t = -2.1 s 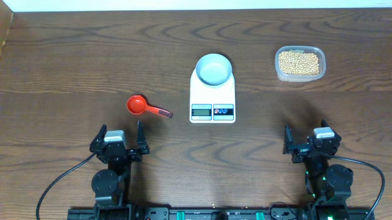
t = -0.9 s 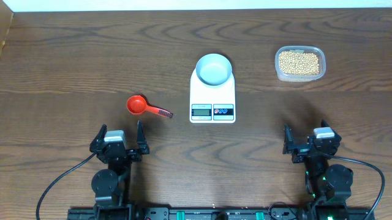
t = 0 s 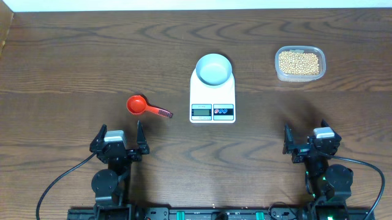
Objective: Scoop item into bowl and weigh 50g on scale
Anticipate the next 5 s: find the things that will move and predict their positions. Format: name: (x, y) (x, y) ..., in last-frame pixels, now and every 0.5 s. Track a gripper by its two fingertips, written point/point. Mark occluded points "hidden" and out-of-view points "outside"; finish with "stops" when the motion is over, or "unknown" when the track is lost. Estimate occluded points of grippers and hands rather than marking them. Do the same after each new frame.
robot's left gripper: (107, 125)/(139, 123) (105, 123)/(138, 122) (100, 121)/(135, 119) (94, 115)/(129, 111) (91, 101)/(126, 96) (88, 101)/(123, 94) (89, 104)/(122, 93) (94, 106)/(126, 95) (107, 109)/(137, 100) (116, 115)/(138, 96) (120, 118)/(140, 99)

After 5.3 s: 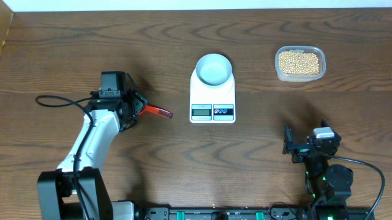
robot's left gripper: (123, 118)/(139, 101) (126, 117)/(141, 101) (130, 117)/(140, 106) (131, 114)/(137, 107) (131, 113)/(135, 108) (132, 111)/(134, 109) (132, 111)/(133, 109) (133, 111)/(134, 111) (133, 111)/(134, 111) (133, 111)/(134, 111) (129, 101)/(130, 101)

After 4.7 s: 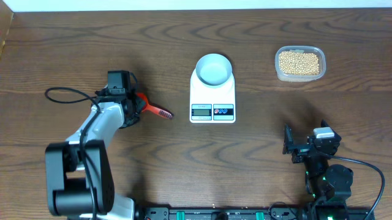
red measuring scoop: (147, 106) (145, 95) (151, 91) (160, 81) (156, 54) (155, 52) (163, 59) (176, 62) (180, 63) (181, 62) (186, 64)
robot's left gripper: (132, 108)/(133, 108) (129, 99)/(130, 98) (135, 97)/(136, 96) (149, 84)/(150, 83) (139, 52)/(140, 52) (139, 56)/(140, 55) (149, 60)/(149, 59) (162, 63)/(163, 62) (164, 63)/(165, 62) (166, 63)/(167, 63) (172, 65)/(173, 64)
robot's right gripper: (286, 126)/(320, 122) (286, 126)/(320, 122) (286, 126)/(320, 122) (286, 126)/(320, 122) (286, 126)/(320, 122) (287, 125)/(320, 122) (292, 116)/(326, 114) (292, 112)/(316, 107) (262, 88)/(279, 77) (238, 94)/(249, 76) (218, 92)/(228, 77)

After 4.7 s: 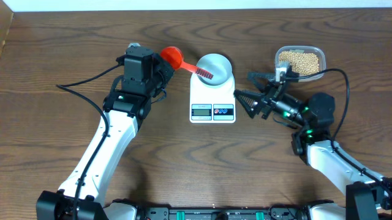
red measuring scoop: (182, 62) (189, 65) (198, 68) (202, 70) (203, 70) (203, 70) (205, 67) (213, 60) (237, 57) (270, 65) (288, 69)
robot's left gripper: (167, 64)/(168, 63) (176, 66)/(176, 65) (186, 69)/(187, 68) (190, 70)/(190, 70) (190, 70)/(190, 70) (190, 71)/(190, 70) (188, 72)/(192, 68) (186, 66)/(192, 63) (178, 66)/(190, 61) (170, 67)/(186, 59) (160, 71)/(185, 58)
robot's right gripper: (235, 92)/(247, 76) (214, 84)/(220, 74) (211, 84)/(215, 77) (213, 80)/(213, 79) (214, 79)/(214, 79) (213, 79)/(213, 79) (215, 76)/(215, 76) (219, 70)/(219, 70) (250, 63)/(250, 63) (279, 75)/(279, 75) (296, 81)/(296, 81)

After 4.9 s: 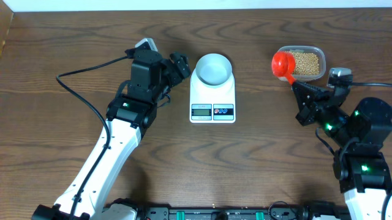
red measuring scoop: (288, 71) (288, 57) (287, 50) (286, 42) stops
robot's left gripper: (162, 69)/(185, 56) (160, 74)/(185, 60) (155, 74)/(180, 59) (169, 74)/(170, 73) (196, 91)/(197, 91) (209, 105)/(210, 105) (212, 105)/(213, 105) (218, 110)/(219, 110) stops
robot's right gripper: (294, 83)/(294, 83) (293, 69)/(293, 69) (286, 58)/(286, 58) (289, 54)/(289, 54) (293, 52)/(293, 52) stops

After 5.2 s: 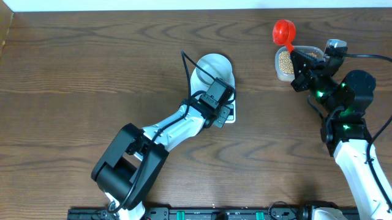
red measuring scoop: (287, 40) (295, 38) (295, 40) (295, 40) (295, 40) (295, 40) (295, 40) (295, 34) (296, 27) (287, 35) (284, 33)
robot's left gripper: (216, 110)/(217, 110) (216, 105)/(217, 106) (216, 111)/(217, 112) (215, 108)/(216, 109) (216, 108)/(216, 109) (216, 109)/(217, 109) (216, 111)/(217, 111) (204, 106)/(219, 117) (192, 109)/(214, 130) (174, 97)/(193, 121) (171, 95)/(191, 120)
robot's right gripper: (292, 53)/(292, 53) (298, 51)/(298, 51) (297, 51)/(297, 51) (297, 51)/(297, 51) (297, 51)/(297, 51) (297, 51)/(297, 51) (297, 51)/(297, 51) (298, 49)/(298, 49) (299, 41)/(299, 41) (297, 38)/(297, 38) (291, 38)/(291, 38)

